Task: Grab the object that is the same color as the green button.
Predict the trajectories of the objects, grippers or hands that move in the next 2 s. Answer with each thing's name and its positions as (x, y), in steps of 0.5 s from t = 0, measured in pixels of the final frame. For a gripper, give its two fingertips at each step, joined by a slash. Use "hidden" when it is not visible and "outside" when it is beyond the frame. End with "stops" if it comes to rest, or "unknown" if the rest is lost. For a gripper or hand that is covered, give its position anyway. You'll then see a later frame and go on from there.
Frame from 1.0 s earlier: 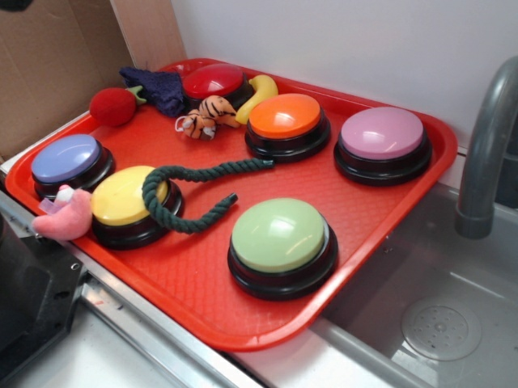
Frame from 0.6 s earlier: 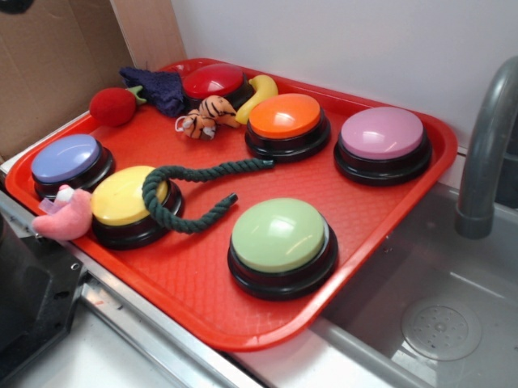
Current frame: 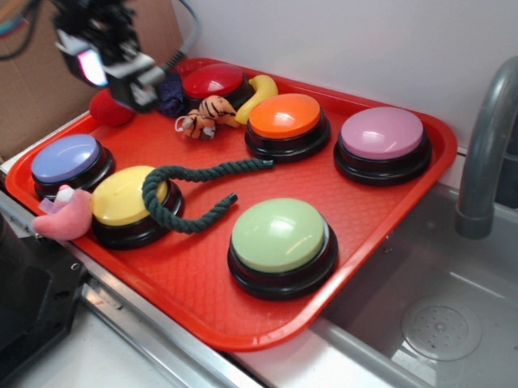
robot's right gripper: (98, 80)/(139, 98) (167, 137)/(208, 157) (183, 162)/(224, 182) (186, 178)/(211, 189) (184, 168)/(200, 174)

